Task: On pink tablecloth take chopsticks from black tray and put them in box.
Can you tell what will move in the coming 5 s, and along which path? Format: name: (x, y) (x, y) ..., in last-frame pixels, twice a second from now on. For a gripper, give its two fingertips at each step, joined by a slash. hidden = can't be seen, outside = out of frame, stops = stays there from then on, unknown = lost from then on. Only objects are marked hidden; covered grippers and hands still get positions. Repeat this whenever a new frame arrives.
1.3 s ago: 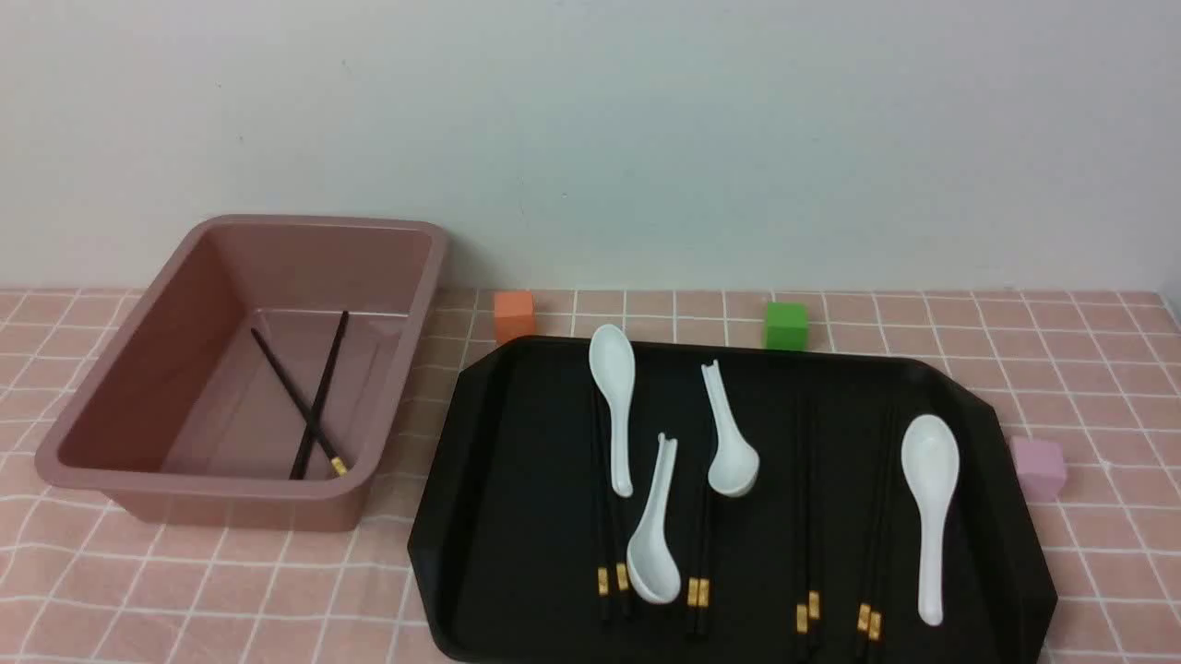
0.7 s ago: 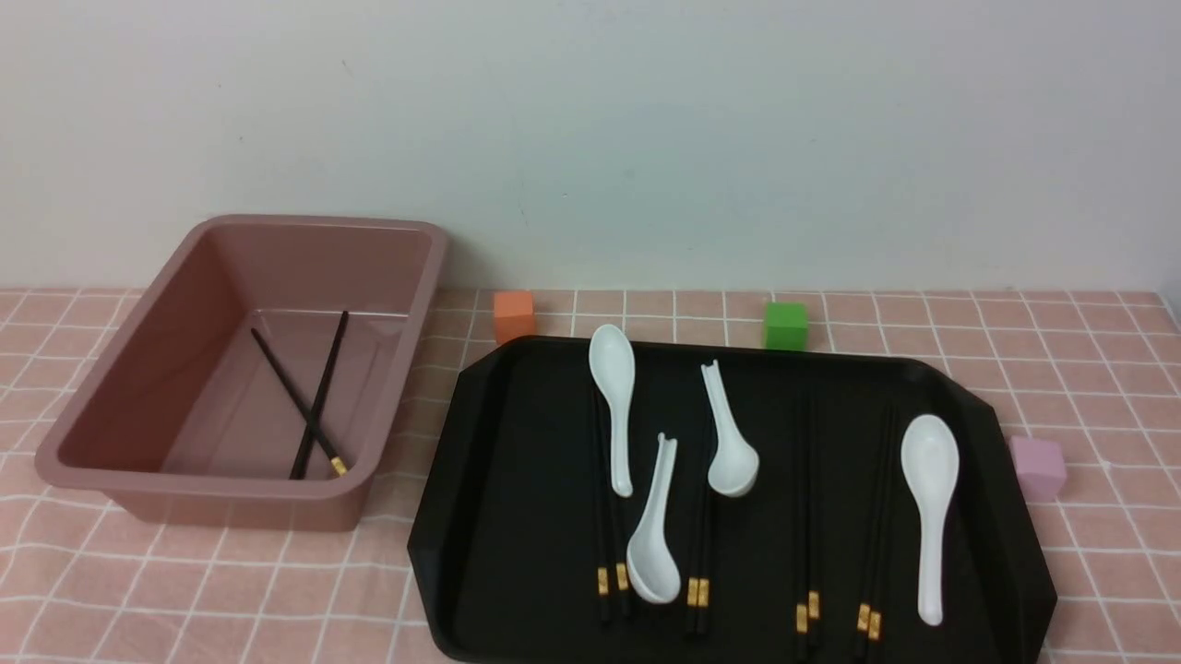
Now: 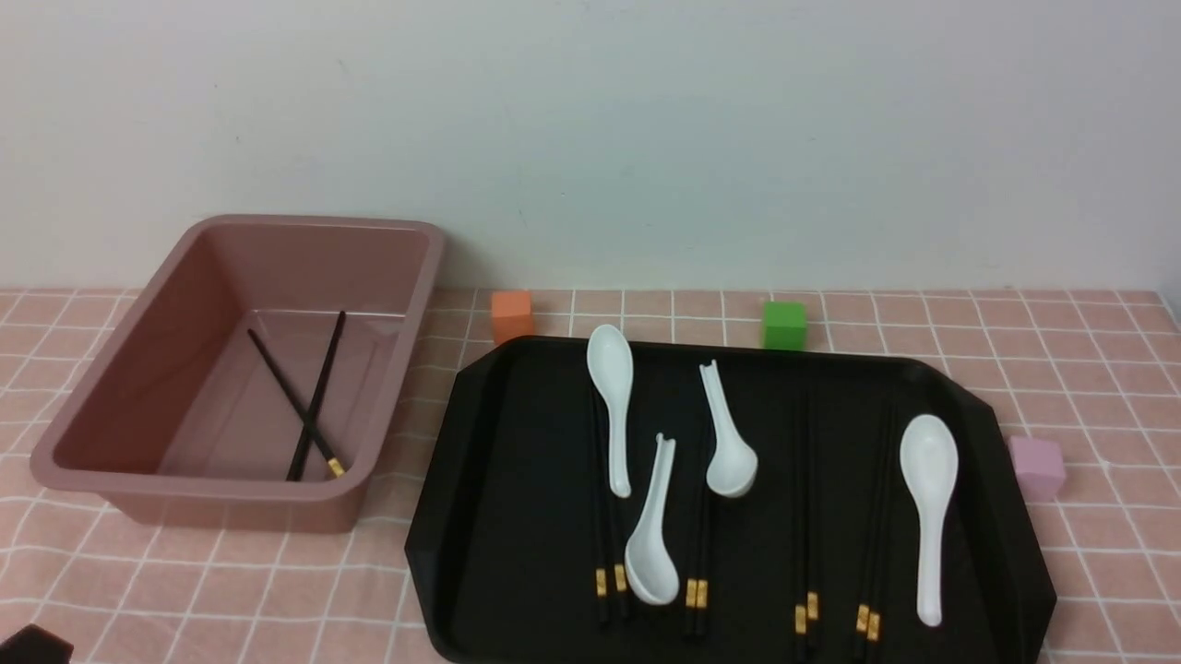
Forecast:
pair of black chopsticks: (605, 498) (605, 498) (605, 498) (605, 498) (601, 497) (590, 491) (535, 374) (244, 297) (289, 389) (264, 395) (234, 395)
white oval spoon: (614, 400) (614, 400) (614, 400) (614, 400) (620, 400) (675, 406) stops
single black chopstick: (299, 402) (299, 402) (299, 402) (299, 402) (299, 402) (299, 402) (299, 402) (299, 402) (311, 397) (323, 392) (334, 387)
robot's left gripper: (41, 662)/(44, 652) (184, 603)/(184, 603) (509, 570)/(509, 570) (600, 502)/(633, 505) (570, 517)/(623, 524) (580, 518)/(595, 521) (530, 401)/(548, 404) (226, 328)/(246, 328) (236, 326)/(289, 326) (35, 140)/(64, 135) outside

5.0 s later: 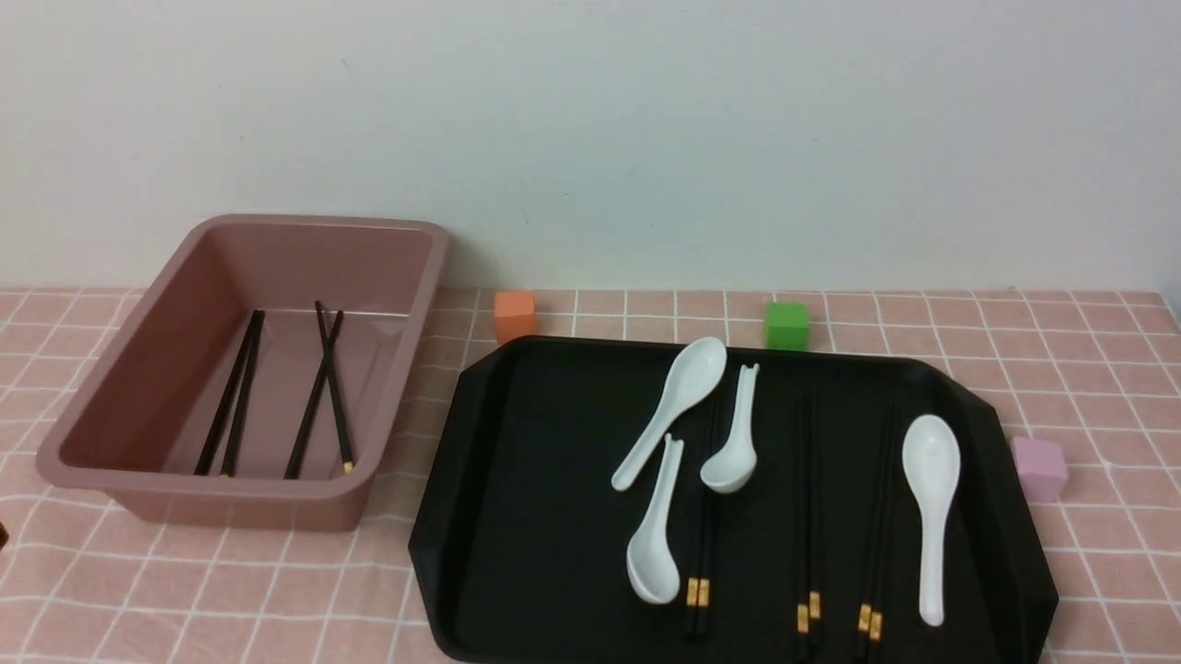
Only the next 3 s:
robot's left gripper: outside (16, 608)/(16, 608) outside outside stops

